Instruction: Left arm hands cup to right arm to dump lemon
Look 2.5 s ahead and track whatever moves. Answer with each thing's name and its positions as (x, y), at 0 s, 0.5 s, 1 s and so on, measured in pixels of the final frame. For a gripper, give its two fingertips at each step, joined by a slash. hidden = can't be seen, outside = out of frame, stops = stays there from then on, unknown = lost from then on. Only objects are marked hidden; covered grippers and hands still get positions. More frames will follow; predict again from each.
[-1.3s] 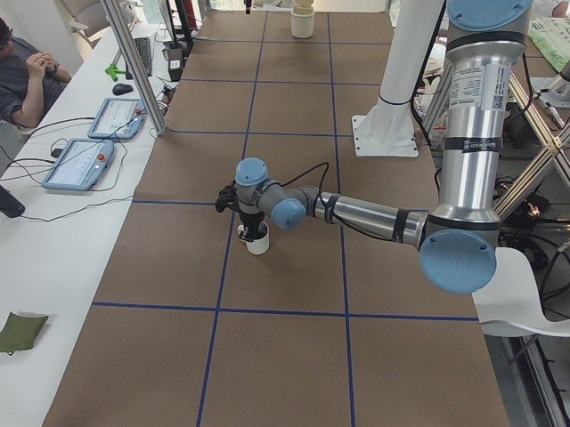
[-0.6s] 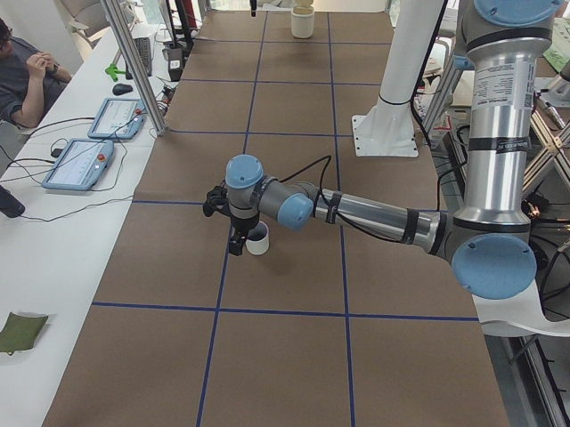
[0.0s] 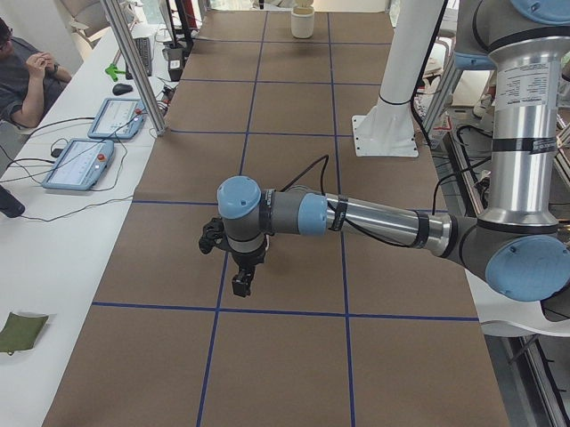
robot's right gripper: (262, 10)/(262, 1) (272, 6)/outside stops

